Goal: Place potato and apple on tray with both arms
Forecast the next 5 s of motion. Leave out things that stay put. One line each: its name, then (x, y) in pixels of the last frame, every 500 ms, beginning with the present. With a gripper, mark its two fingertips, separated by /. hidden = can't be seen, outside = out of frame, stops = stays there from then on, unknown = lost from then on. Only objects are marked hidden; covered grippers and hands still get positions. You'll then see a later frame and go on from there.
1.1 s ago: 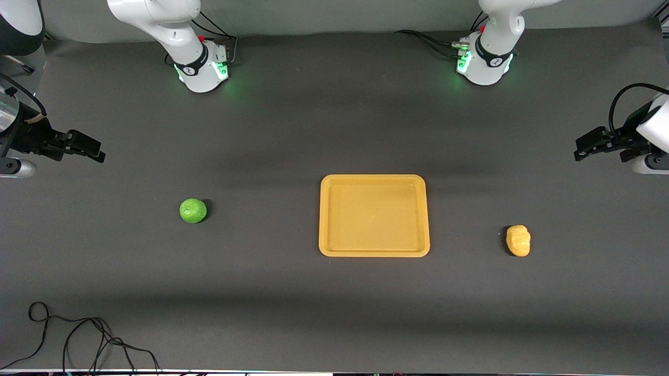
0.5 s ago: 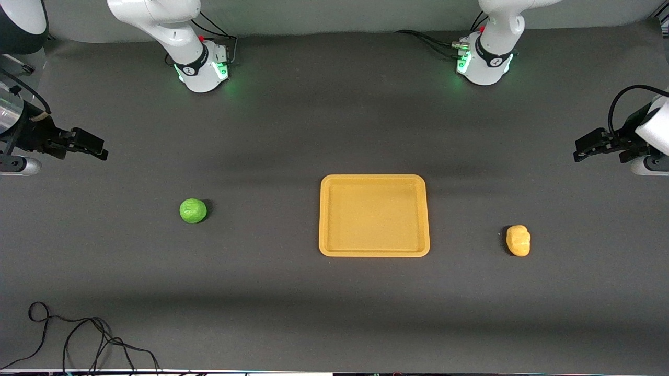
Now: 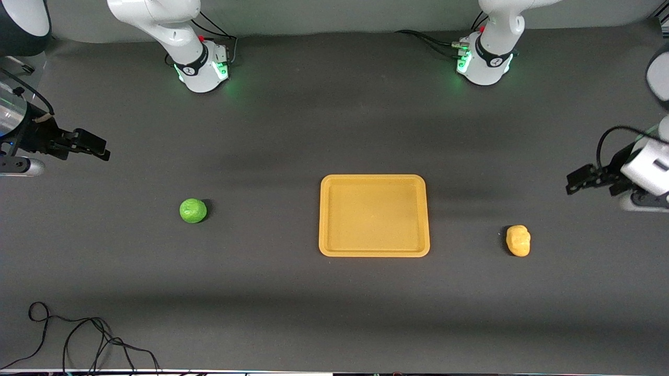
green apple: (193, 211) (193, 211) (193, 211) (193, 211) (193, 211) (193, 211) (191, 211) (194, 200) (276, 194) (337, 209) (355, 216)
yellow potato: (518, 240) (518, 240) (520, 241) (522, 240) (513, 229) (458, 200) hidden (410, 215) stops
robot's left gripper: (570, 190)/(610, 191) (536, 230)/(569, 232) (510, 240)/(538, 241) (511, 240)/(530, 242) (519, 225)/(539, 227) (453, 197)/(474, 196) (398, 212)/(416, 210) (400, 215)/(419, 214) (413, 214)/(444, 211) (507, 190)/(547, 189) (552, 172)/(594, 173)
robot's right gripper: (69, 156)/(107, 157) (81, 160)/(119, 160) (110, 183)/(144, 183) (152, 202)/(180, 203) (175, 213)/(201, 214) (179, 208)/(204, 209) (180, 210)/(200, 211) (176, 196)/(198, 197) (266, 187)/(289, 190) (331, 209)/(352, 214) (343, 213)/(362, 218)

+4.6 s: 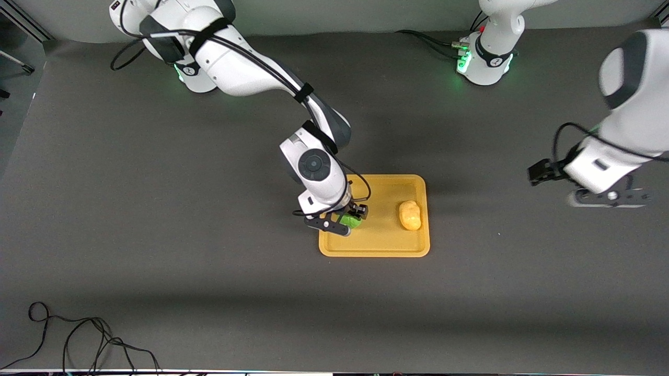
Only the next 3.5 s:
robot's left gripper: (535, 182)/(576, 182) (551, 171)/(593, 173) (552, 172)/(594, 174) (566, 160)/(611, 161) (582, 156)/(629, 158) (593, 148)/(641, 150) stops
robot's right gripper: (339, 212)/(358, 217) (345, 213)/(364, 218) (342, 211)/(368, 218) (283, 212)/(315, 219) (170, 198)/(208, 201) (128, 179)/(165, 185) (105, 160)/(142, 166) (100, 153)/(135, 161)

